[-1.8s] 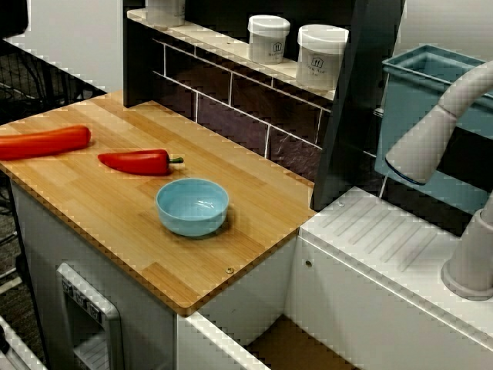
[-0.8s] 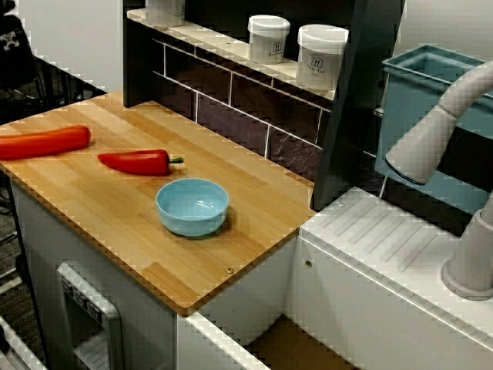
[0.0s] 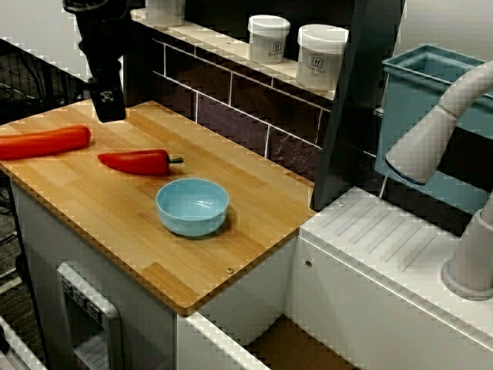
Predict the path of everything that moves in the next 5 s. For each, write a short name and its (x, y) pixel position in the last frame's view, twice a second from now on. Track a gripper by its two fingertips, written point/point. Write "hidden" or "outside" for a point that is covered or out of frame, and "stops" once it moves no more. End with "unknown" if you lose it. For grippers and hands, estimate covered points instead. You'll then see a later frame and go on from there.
red chili pepper: (139, 162) (139, 162) (139, 162) (139, 162) (139, 162) (139, 162) (139, 162) (138, 162) (136, 162) (129, 140) (129, 106)
black robot gripper: (112, 119)/(104, 95) (114, 120)/(106, 96) (117, 128)/(110, 103) (124, 146)/(117, 120) (134, 156)/(128, 130) (137, 158)/(131, 131) (140, 159)/(134, 133) (142, 163)/(137, 140) (144, 169)/(140, 151) (138, 147)/(135, 131) (137, 112)/(133, 96)

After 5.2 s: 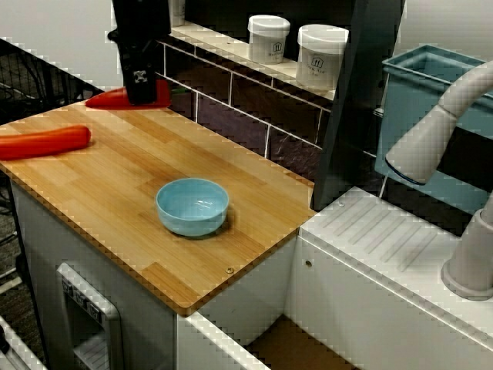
red chili pepper: (134, 96) (160, 130) (161, 147) (156, 161) (155, 170) (160, 170) (166, 170) (160, 193) (169, 193) stops
black robot gripper: (142, 102)/(138, 86) (174, 142)/(167, 124) (176, 161)/(169, 143) (170, 175)/(163, 157) (169, 183)/(162, 165) (177, 183)/(169, 164) (184, 182)/(176, 163) (183, 188)/(173, 156) (179, 186)/(169, 150) (184, 176)/(177, 141) (198, 191)/(196, 155)

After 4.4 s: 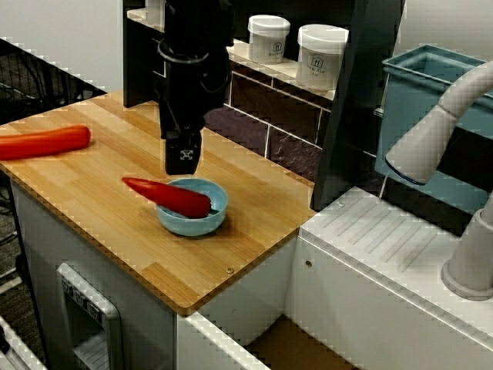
red chili pepper: (170, 197) (170, 197) (169, 196) (169, 196) (170, 197) (170, 197) (169, 193) (167, 194) (140, 188) (127, 187) (127, 187)
light blue bowl: (191, 207) (191, 207) (191, 207) (191, 207) (191, 207) (191, 207) (191, 207) (189, 206) (163, 198) (150, 194) (150, 194)
black robot gripper: (181, 173)/(173, 138) (195, 188)/(192, 153) (210, 203)/(212, 167) (224, 224)/(231, 186) (239, 237)/(246, 198) (256, 249)/(262, 208) (258, 255)/(264, 213) (237, 236)/(243, 197) (201, 212)/(207, 181) (179, 186)/(185, 159) (163, 164)/(168, 138)

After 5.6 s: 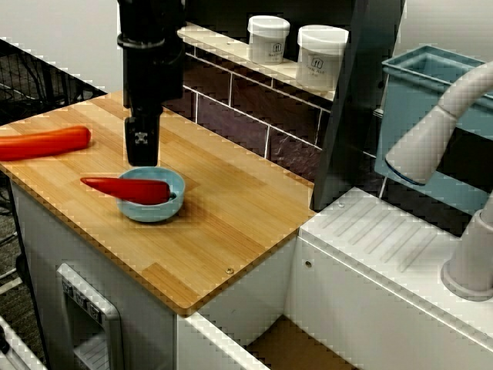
red chili pepper: (129, 190) (127, 189) (128, 190) (127, 186) (126, 187) (127, 187) (128, 187) (129, 185) (118, 164) (97, 138) (89, 126)
light blue bowl: (150, 194) (150, 194) (150, 194) (150, 194) (150, 194) (150, 194) (152, 193) (151, 190) (140, 169) (119, 148) (111, 136)
black robot gripper: (143, 165)/(143, 134) (137, 163)/(122, 135) (128, 155)/(102, 129) (134, 167)/(107, 142) (136, 169)/(108, 144) (140, 174)/(113, 148) (143, 182)/(115, 156) (142, 183)/(113, 160) (130, 159)/(100, 139) (119, 140)/(89, 125) (112, 129)/(81, 116)

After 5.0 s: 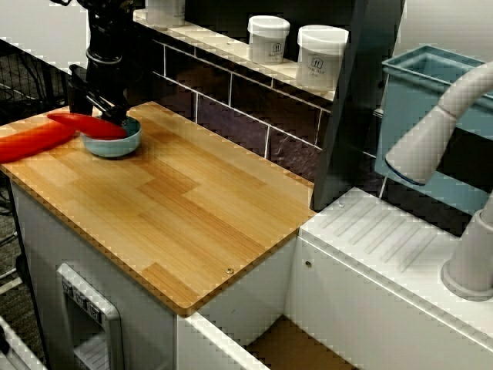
black robot gripper: (112, 129)/(81, 116) (109, 131)/(78, 119) (110, 124)/(84, 109) (102, 123)/(78, 107) (93, 121)/(73, 105) (86, 121)/(70, 104) (87, 127)/(75, 108) (88, 133)/(80, 111) (90, 138)/(85, 115) (89, 141)/(85, 121) (94, 140)/(91, 124)

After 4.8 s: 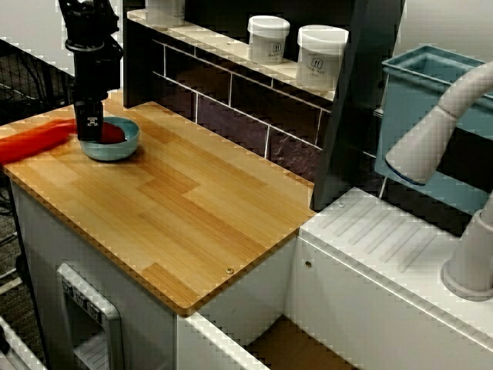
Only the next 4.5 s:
red chili pepper: (86, 130) (98, 129) (110, 128) (122, 127) (139, 144) (156, 165) (172, 190) (172, 190) (176, 187) (180, 187)
black robot gripper: (89, 140)/(86, 125) (101, 139)/(98, 124) (113, 138)/(109, 122) (125, 137)/(120, 121) (143, 154)/(136, 138) (162, 177)/(153, 160) (174, 201)/(163, 182) (172, 201)/(156, 176) (155, 186)/(140, 162) (124, 167)/(109, 143)

